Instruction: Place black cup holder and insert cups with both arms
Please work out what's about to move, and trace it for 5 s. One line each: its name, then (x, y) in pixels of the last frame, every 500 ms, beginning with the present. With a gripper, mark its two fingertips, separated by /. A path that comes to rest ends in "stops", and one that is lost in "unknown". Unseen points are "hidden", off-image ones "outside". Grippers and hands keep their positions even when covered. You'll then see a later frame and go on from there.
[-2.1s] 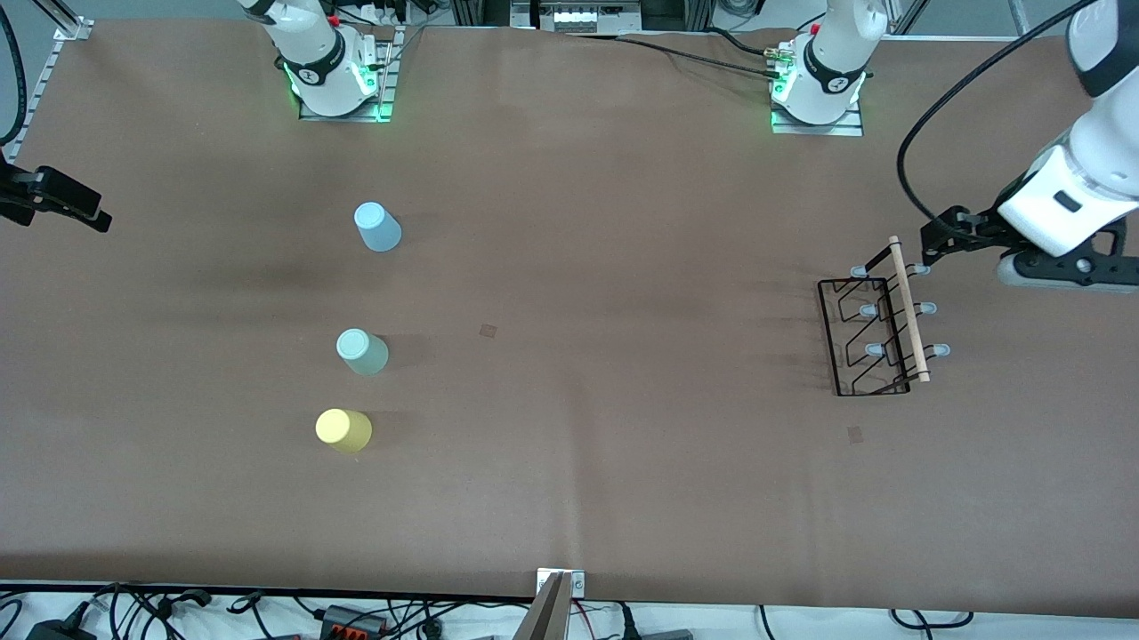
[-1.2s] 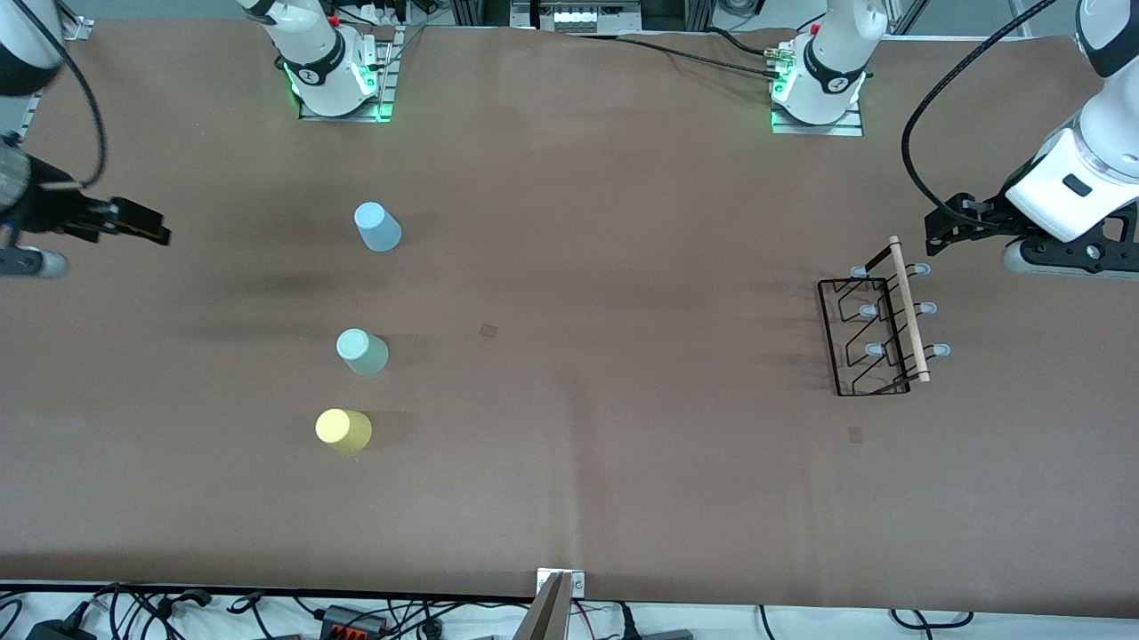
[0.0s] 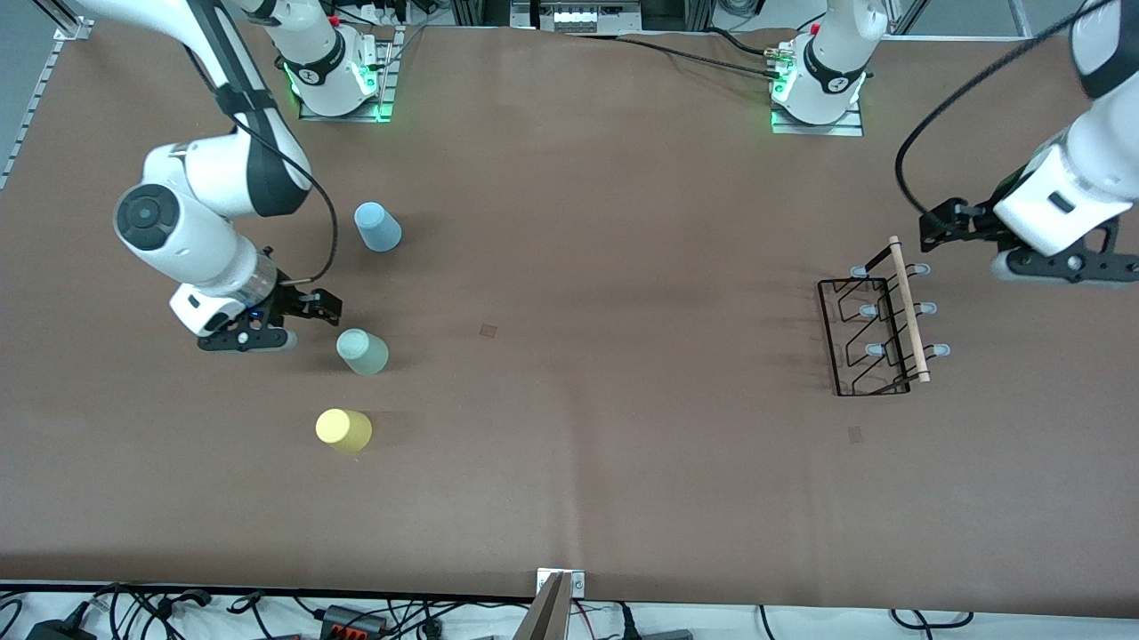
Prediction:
black wire cup holder with wooden handle: (877, 325) (877, 325) (877, 325) (877, 325) (877, 325) (879, 324) (860, 323) (730, 305) (635, 296) (613, 296) (614, 290)
pale green cup: (361, 352) (361, 352) (361, 352) (361, 352) (361, 352) (355, 351) (325, 328) (295, 278) (278, 246) (283, 245) (314, 234)
robot's left gripper: (925, 245)/(995, 249) (921, 275)/(983, 276) (902, 312)/(952, 314) (895, 309)/(930, 311) (891, 313)/(919, 315) (900, 313)/(909, 313) (887, 307)/(896, 309) (712, 268)/(721, 268) (628, 261)/(637, 261) (613, 269)/(622, 269) (609, 278)/(649, 278)
robot's right gripper: (281, 324)/(333, 322) (308, 340)/(357, 336) (325, 348)/(372, 343) (333, 346)/(380, 341) (333, 346)/(380, 342) (341, 348)/(373, 345) (293, 313)/(331, 309) (241, 236)/(284, 234) (248, 234)/(290, 231) (254, 233)/(295, 230) (258, 232)/(299, 229)

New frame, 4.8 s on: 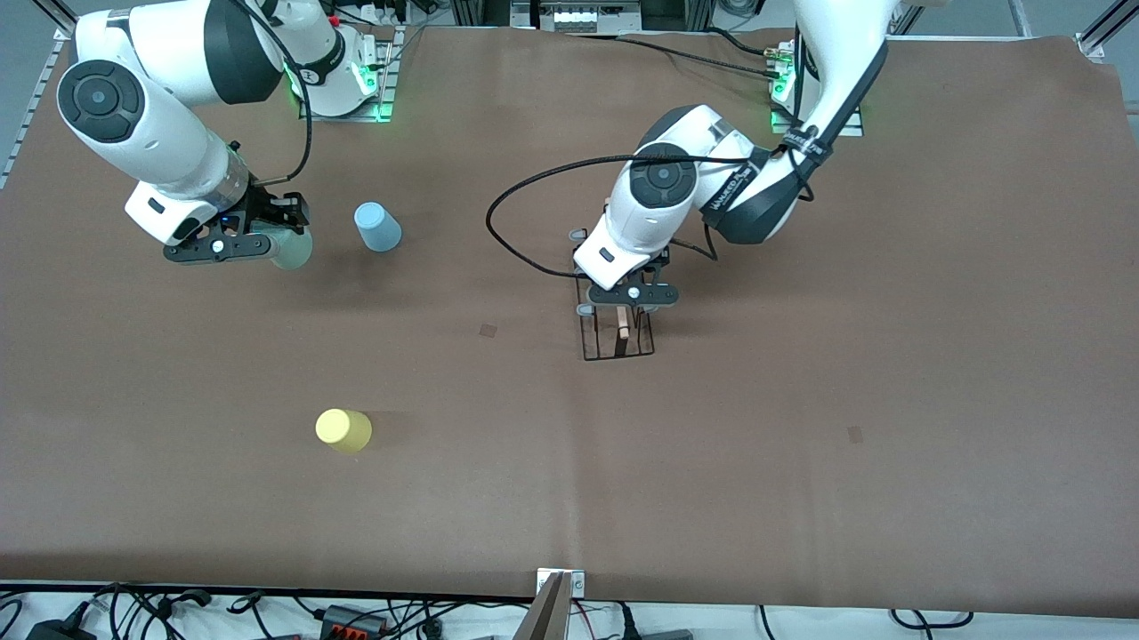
pale green cup: (287, 244) (358, 219) (430, 195) (486, 198) (537, 210) (569, 223) (578, 227) (576, 242) stops
robot's left gripper: (602, 270)/(626, 271) (693, 292)/(753, 290) (843, 294)/(911, 300) (900, 267)/(972, 279) (908, 265)/(978, 274) (931, 240)/(1004, 247) stops
robot's right gripper: (256, 233)/(297, 230) (283, 225)/(322, 223) (398, 181)/(436, 188) (508, 159)/(543, 171) (542, 182)/(577, 193) (554, 208)/(589, 217) (564, 209)/(598, 218) (552, 214)/(600, 228) (452, 237)/(507, 250) (300, 299)/(360, 299) (271, 356)/(328, 346)

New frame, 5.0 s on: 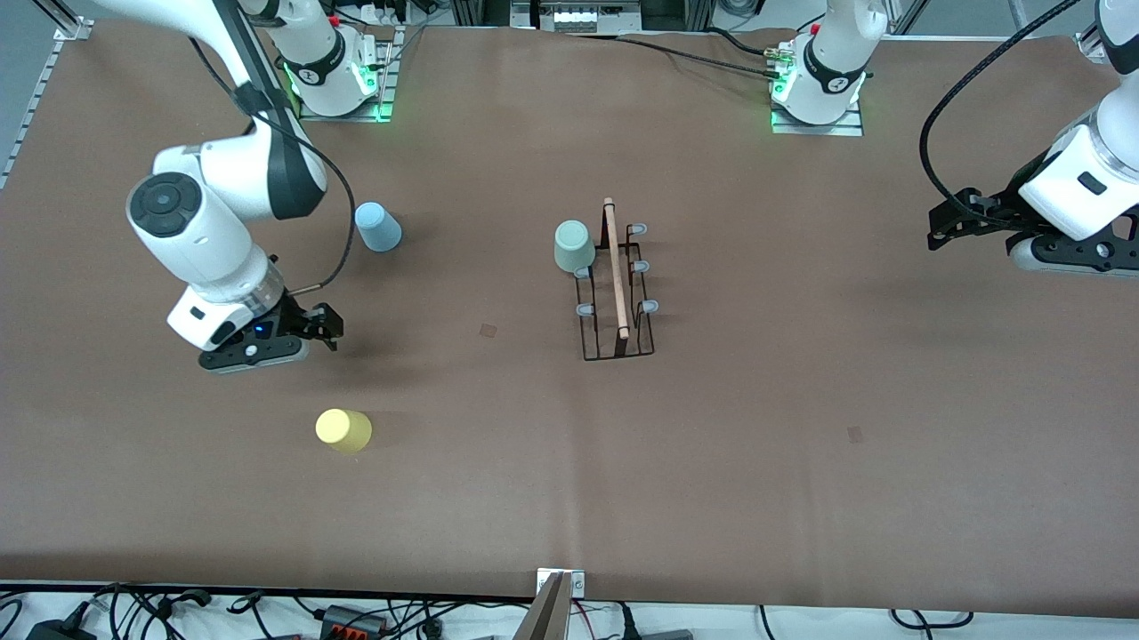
yellow cup: (344, 430) (344, 430) (344, 430) (343, 430) (342, 430) (349, 411) (379, 364) (491, 308) (552, 279) (570, 307) (580, 305)
robot's right gripper: (273, 357)/(330, 347) (270, 391)/(324, 381) (286, 417)/(340, 406) (312, 435)/(363, 424) (311, 440)/(357, 431) (322, 431)/(358, 423) (348, 371)/(388, 368) (468, 307)/(505, 314) (523, 268)/(559, 277) (543, 308)/(579, 317) (556, 305)/(592, 313)

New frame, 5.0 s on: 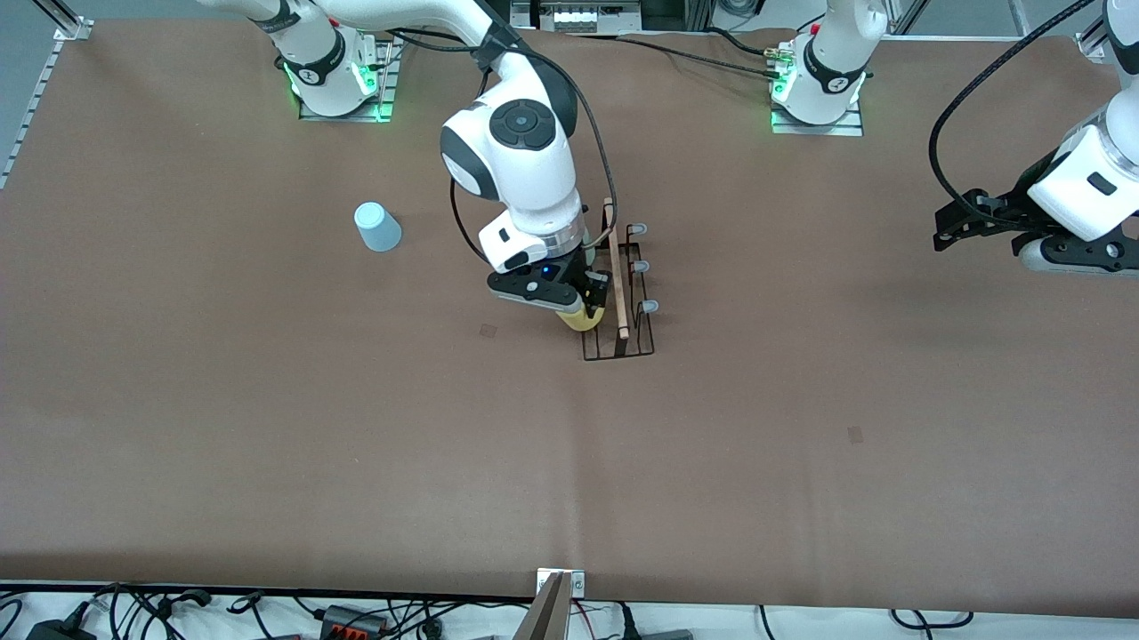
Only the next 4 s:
robot's right gripper: (554, 306)/(590, 314) (568, 295)/(604, 302) (552, 299)/(603, 309) (532, 315)/(584, 327) (379, 316)/(439, 335) (137, 293)/(203, 306) (47, 215)/(116, 229) (85, 208)/(155, 216) (73, 225)/(142, 233)

